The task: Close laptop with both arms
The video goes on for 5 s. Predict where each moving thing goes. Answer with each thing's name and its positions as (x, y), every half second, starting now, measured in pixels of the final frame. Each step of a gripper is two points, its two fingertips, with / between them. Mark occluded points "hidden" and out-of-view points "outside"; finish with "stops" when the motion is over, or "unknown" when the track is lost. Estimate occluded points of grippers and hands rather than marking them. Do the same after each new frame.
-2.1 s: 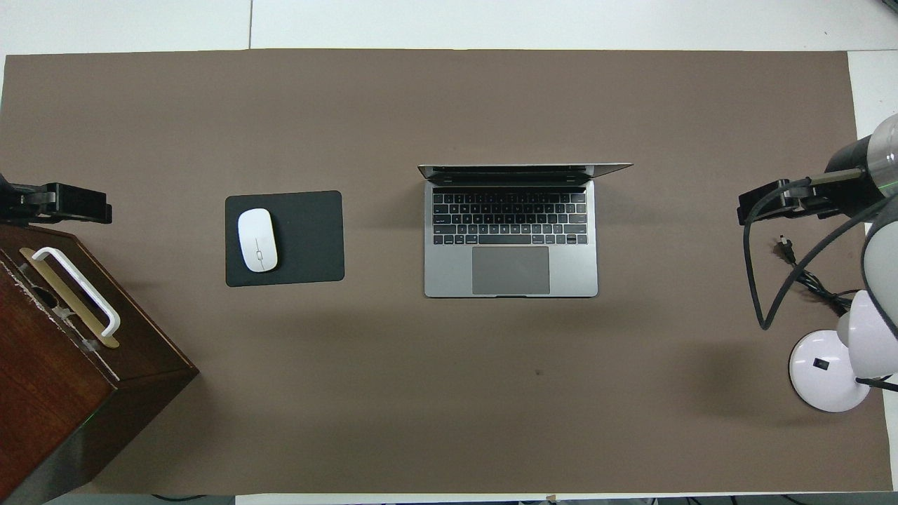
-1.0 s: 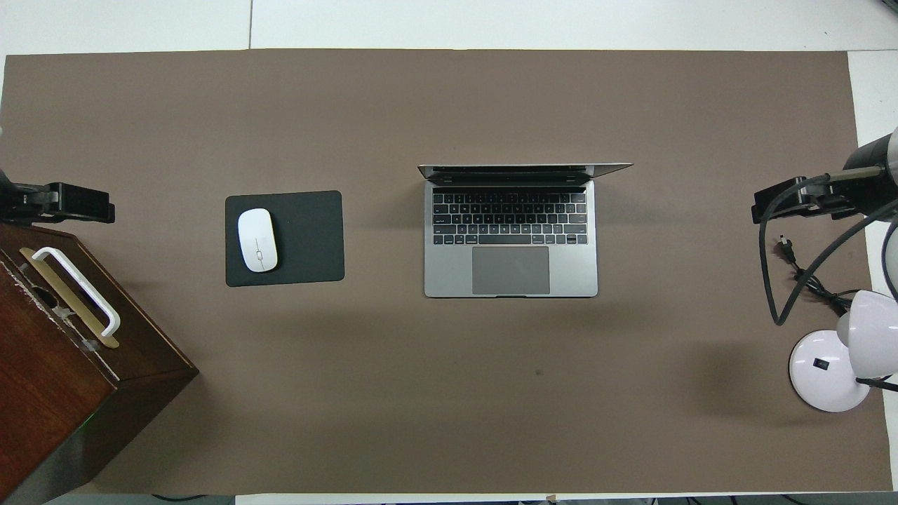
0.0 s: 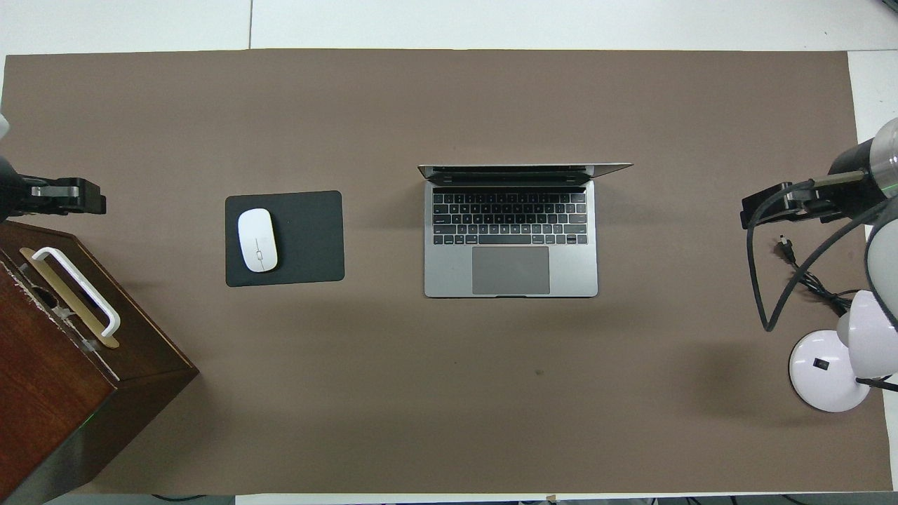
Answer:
robot's left gripper: (99, 202)/(54, 203) (79, 183)/(78, 183) (117, 176)/(116, 176) (214, 200)/(213, 199) (313, 233)/(312, 232) (391, 259)/(391, 259) (421, 262)/(421, 262) (431, 268)/(431, 268) (434, 274)/(433, 273) stops
robot's right gripper: (821, 215)/(748, 220) (808, 203)/(737, 214) (781, 180)/(711, 198) (738, 151)/(694, 164) (680, 141)/(679, 141) (652, 118)/(651, 118) (595, 120)/(595, 120) (580, 134)/(580, 134) (566, 144)/(566, 145) (558, 159)/(557, 159) (551, 173)/(550, 173)

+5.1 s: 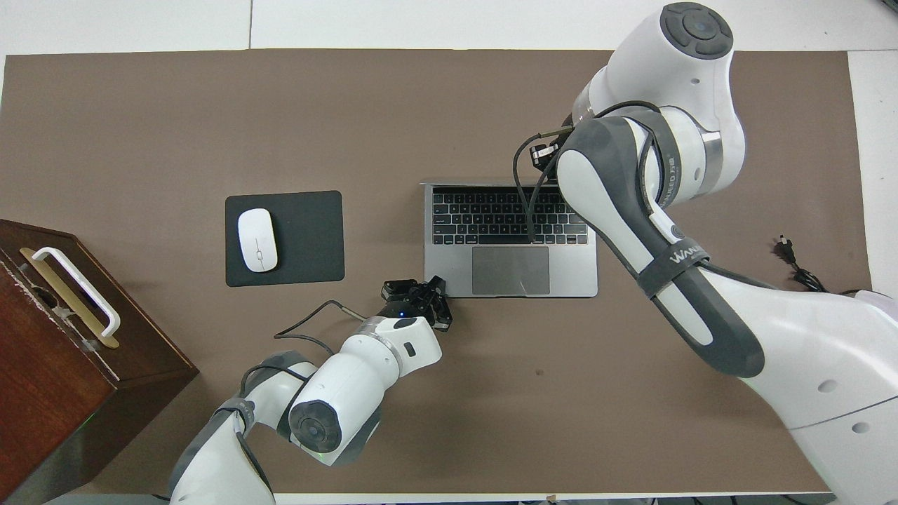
robot's right gripper: (550, 175)/(549, 175) (547, 193)/(546, 193) (547, 204)/(546, 204) (548, 221)/(548, 221) (548, 229)/(548, 229) (548, 231)/(548, 231) (549, 230)/(548, 230) (541, 232)/(540, 232) (534, 237)/(534, 237) (541, 225)/(540, 225) (585, 218)/(577, 219)

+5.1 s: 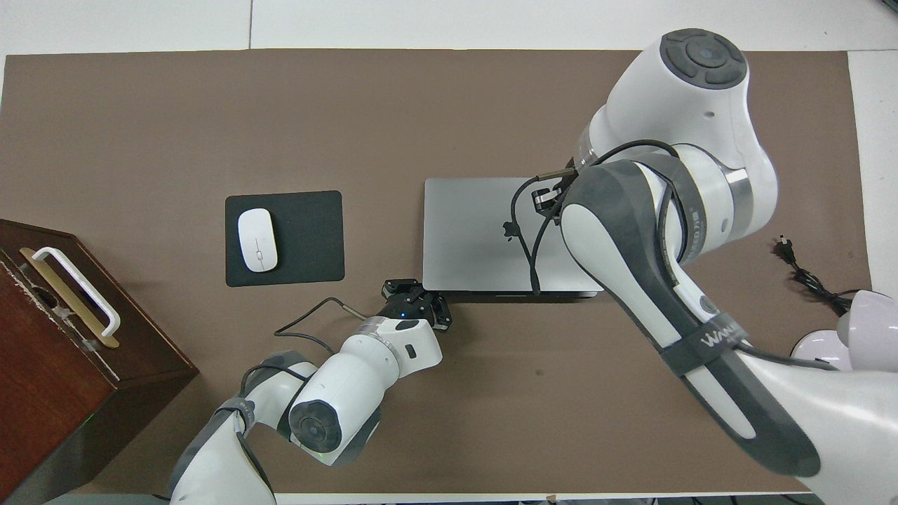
robot's left gripper: (435, 276)/(435, 276) (424, 276)/(423, 276) (394, 293)/(394, 293) (346, 301)/(346, 301) (296, 296)/(292, 294) (246, 290)/(191, 268) (174, 282)/(105, 266) (147, 268)/(75, 255) (90, 256)/(5, 248) (77, 245)/outside (81, 236)/outside
robot's right gripper: (601, 219)/(585, 221) (693, 224)/(624, 230) (736, 246)/(663, 249) (750, 241)/(678, 241) (768, 240)/(696, 236) (779, 235)/(707, 230) (779, 233)/(707, 228) (785, 230)/(712, 225) (786, 228)/(714, 222) (786, 228)/(714, 222) (797, 227)/(724, 220)

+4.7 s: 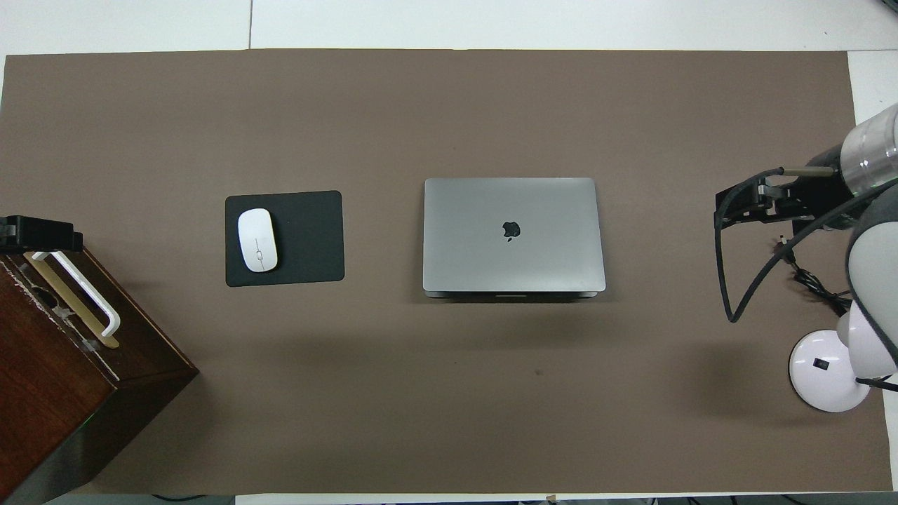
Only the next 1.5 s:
robot's left gripper: (71, 242)/outside (84, 229)/(2, 234) (91, 225)/(11, 230) (90, 222)/(9, 228)
robot's right gripper: (791, 228)/(719, 221) (797, 227)/(724, 220) (813, 226)/(740, 218) (814, 226)/(741, 218)

